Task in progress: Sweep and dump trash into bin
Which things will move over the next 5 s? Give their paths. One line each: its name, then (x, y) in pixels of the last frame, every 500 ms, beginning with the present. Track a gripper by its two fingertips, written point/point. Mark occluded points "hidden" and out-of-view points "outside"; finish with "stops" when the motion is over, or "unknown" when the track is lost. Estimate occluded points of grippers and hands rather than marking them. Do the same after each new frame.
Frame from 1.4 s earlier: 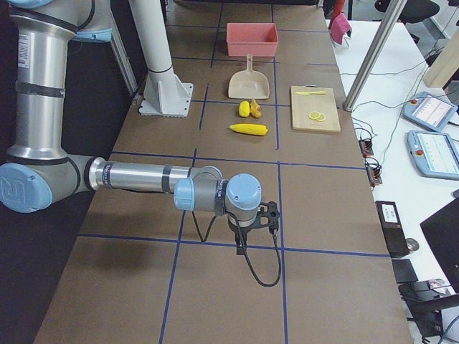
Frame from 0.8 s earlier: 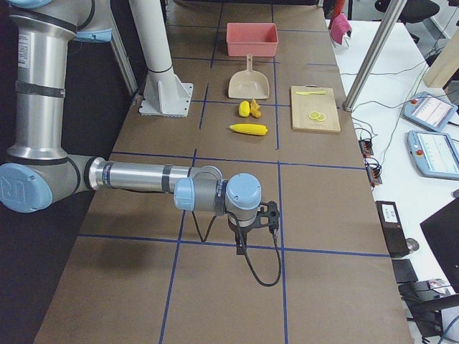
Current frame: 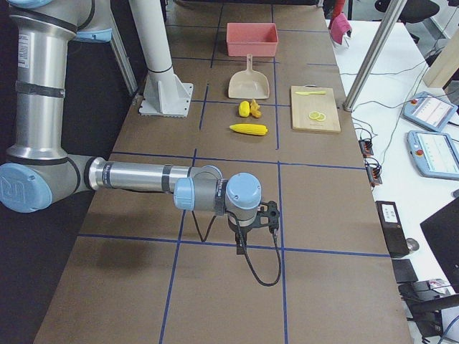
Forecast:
robot's left gripper: outside outside outside/(262, 2) (272, 1)/(264, 6) (276, 7)/(266, 14) (268, 19)/(256, 24) (260, 34)/(245, 36) (264, 42)/(250, 43) (265, 46)/(250, 48) stops
robot's right gripper: (240, 221)/(241, 247) (241, 221)/(242, 247) (242, 219)/(244, 245) (246, 215)/(248, 241) (247, 213)/(249, 238) (249, 205)/(250, 229) (253, 195)/(252, 219) (252, 169)/(248, 190) (238, 160)/(232, 179) (225, 169)/(219, 187) (219, 176)/(213, 192)

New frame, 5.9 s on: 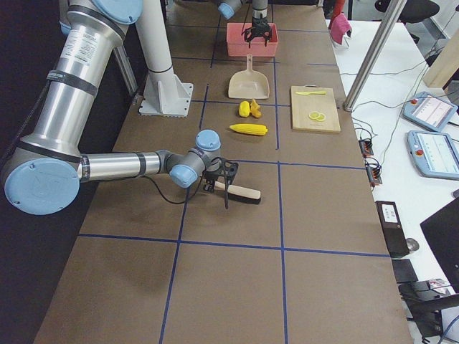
beige hand brush with black bristles: (235, 191) (235, 188) (236, 185) (239, 178) (241, 173) (242, 171) (244, 168) (244, 159) (244, 148) (243, 141) (243, 136)
robot's left gripper: (265, 46)/(250, 48) (264, 47)/(250, 48) (259, 53)/(244, 53) (257, 58)/(243, 57) (256, 65)/(242, 64) (259, 67)/(245, 67) (257, 67)/(250, 67) (257, 65)/(252, 66) (258, 63)/(253, 63) (256, 65)/(250, 66) (254, 67)/(249, 67)
robot's right gripper: (216, 183)/(212, 191) (216, 182)/(214, 187) (216, 177)/(214, 182) (218, 171)/(216, 176) (222, 165)/(220, 169) (223, 163)/(221, 168) (224, 161)/(222, 166) (225, 156)/(223, 161) (226, 141)/(224, 145) (222, 136)/(221, 140) (223, 131)/(222, 135)

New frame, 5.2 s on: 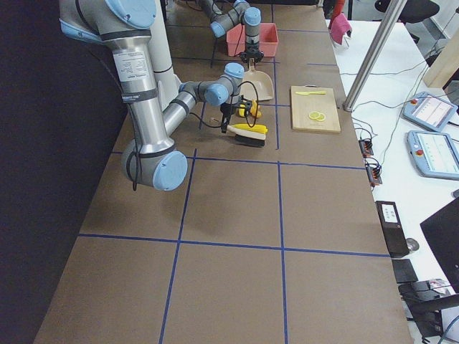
beige hand brush with black bristles: (242, 134) (244, 124) (244, 114) (243, 106) (243, 99) (245, 97) (247, 94) (249, 91) (253, 91) (258, 91) (261, 94)
beige dustpan: (254, 84) (253, 84) (252, 85) (252, 85) (252, 86) (251, 87) (250, 88) (250, 89) (254, 83) (259, 78) (264, 67)
yellow corn cob: (249, 129) (249, 120) (248, 111) (247, 103) (246, 96) (245, 95) (245, 93) (245, 92) (249, 86) (253, 80) (259, 68)
yellow oval toy food: (244, 109) (244, 109) (242, 102) (241, 95) (240, 90) (241, 88) (241, 85) (241, 83) (245, 79) (248, 75) (253, 65)
tan ginger root: (255, 109) (255, 108) (252, 102) (250, 95) (249, 89) (248, 88) (247, 86) (247, 84) hidden hidden hidden
robot's left gripper: (254, 67)/(249, 67) (253, 68)/(247, 69) (253, 69)/(247, 69) (253, 69)/(247, 69) (253, 69)/(247, 69) (252, 70)/(246, 70) (250, 74)/(245, 74) (249, 74)/(244, 75) (247, 75)/(242, 75) (248, 74)/(243, 74) (253, 56)/(248, 56)
robot's right gripper: (225, 129)/(224, 132) (227, 121)/(227, 124) (228, 111)/(228, 114) (229, 102)/(228, 105) (227, 96)/(227, 99) (225, 92)/(225, 95) (226, 89)/(226, 92) (232, 86)/(232, 89) (236, 84)/(236, 88) (242, 85)/(242, 89) (241, 89)/(240, 93)

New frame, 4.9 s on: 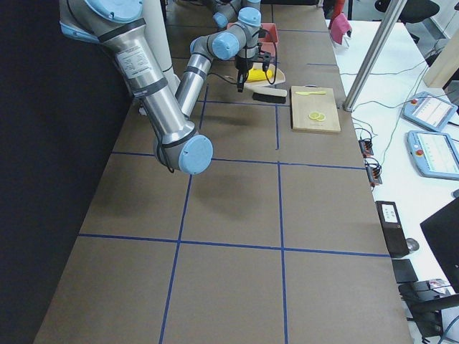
beige hand brush with black bristles: (261, 91) (263, 104) (262, 118) (260, 130) (255, 136) (254, 137) (253, 138) (253, 138) (252, 141) (249, 151) (244, 171)
beige dustpan: (263, 74) (270, 42) (274, 21) (275, 5) (267, 2) (265, 4) (263, 6) (257, 6) stops
yellow corn cob: (257, 75) (266, 45) (273, 23) (275, 6) (265, 4) (264, 5) (263, 6) (263, 24) (265, 38) stops
yellow oval toy food: (251, 72) (258, 38) (263, 19) (265, 4) (255, 2) (254, 3) (253, 4) (251, 27) (250, 41) hidden hidden
tan ginger root: hidden hidden hidden (273, 1) hidden hidden hidden hidden (245, 33) (241, 42) (240, 42)
robot's left gripper: (252, 62)/(246, 62) (256, 35)/(251, 35) (259, 13)/(254, 14) outside outside outside outside outside outside stops
robot's right gripper: (241, 88)/(240, 92) (240, 101)/(240, 105) (239, 113)/(239, 118) (237, 128)/(237, 132) (232, 133)/(232, 138) (230, 134)/(230, 138) (230, 134)/(230, 139) (230, 134)/(230, 139) (230, 135)/(230, 140) (224, 148)/(224, 152) (219, 166)/(219, 171)

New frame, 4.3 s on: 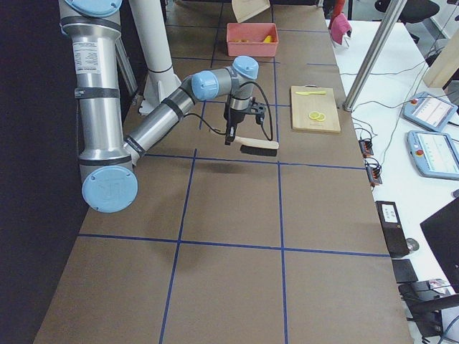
beige hand brush with black bristles: (250, 144) (246, 164) (243, 184) (242, 195) (239, 197) (235, 200) stops
beige dustpan: (250, 6) (253, 7) (255, 7) (254, 8) (254, 9) (253, 10) (255, 18) (257, 27) (257, 38) (253, 53) (250, 68)
robot's left gripper: outside outside outside outside outside outside outside outside/(252, 1) (255, 24)/(250, 25) (254, 48)/(249, 48) (251, 59)/(246, 59)
robot's right gripper: (227, 141)/(227, 145) (219, 160)/(219, 165) (221, 180)/(221, 185) (219, 194)/(218, 200) (215, 196)/(214, 202) (213, 197)/(213, 202) (213, 195)/(213, 204) (219, 184)/(218, 203) (234, 180)/(232, 200) (238, 177)/(237, 198) (239, 177)/(238, 198)

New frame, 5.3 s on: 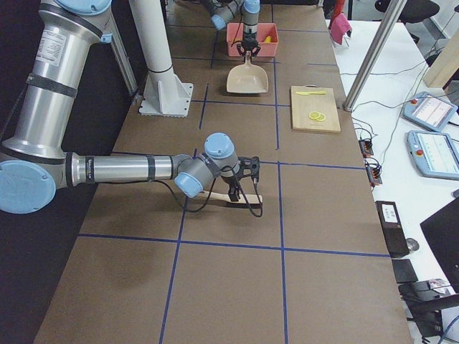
robot's left gripper: (250, 62)/(245, 62) (248, 66)/(243, 65) (250, 66)/(241, 66) (254, 66)/(239, 65) (254, 63)/(239, 63) (257, 49)/(243, 53) (262, 25)/(252, 33) (266, 13)/(257, 21) outside/(264, 8) outside/(266, 3) outside/(265, 4)
robot's right gripper: (239, 177)/(238, 197) (240, 176)/(239, 197) (241, 174)/(240, 195) (243, 173)/(241, 193) (243, 173)/(241, 193) (243, 172)/(241, 193) (244, 172)/(242, 193) (245, 171)/(243, 192) (248, 169)/(246, 189) (251, 168)/(249, 189) (255, 169)/(254, 191)

